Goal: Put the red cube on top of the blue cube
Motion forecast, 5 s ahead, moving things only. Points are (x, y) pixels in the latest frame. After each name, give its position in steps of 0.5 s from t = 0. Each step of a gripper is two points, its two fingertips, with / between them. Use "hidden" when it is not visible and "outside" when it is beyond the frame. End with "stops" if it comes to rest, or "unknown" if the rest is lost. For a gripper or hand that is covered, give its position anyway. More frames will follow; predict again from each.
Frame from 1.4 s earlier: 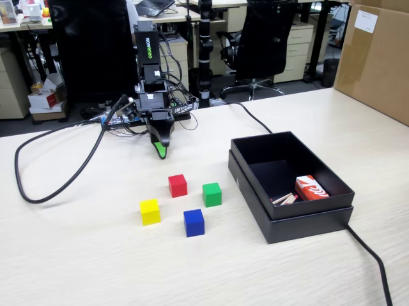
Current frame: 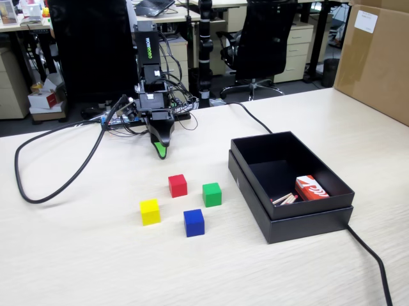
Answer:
red cube: (178, 185) (178, 185) (178, 185) (178, 185) (178, 185) (178, 185) (178, 185) (178, 185) (176, 184) (176, 175) (189, 186)
black robot gripper: (163, 158)/(166, 146) (163, 158)/(167, 146) (164, 158)/(167, 146) (162, 154)/(165, 146) (159, 151)/(165, 152) (164, 163)/(172, 171) (173, 182)/(183, 194) (174, 183)/(183, 199) (174, 183)/(178, 195) (173, 175)/(177, 187) (186, 186)/(189, 199)

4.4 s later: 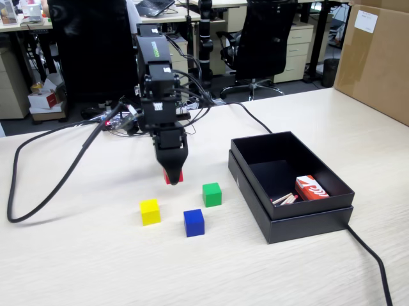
red cube: (173, 173) (188, 184) (191, 193) (193, 202) (196, 211) stops
black robot gripper: (171, 173)/(174, 184) (184, 184)/(188, 197) (187, 193)/(191, 207) (189, 200)/(194, 214) (189, 198)/(196, 209) (183, 179)/(190, 180) (168, 152)/(172, 150) (167, 153)/(172, 146) (168, 158)/(172, 143) stops

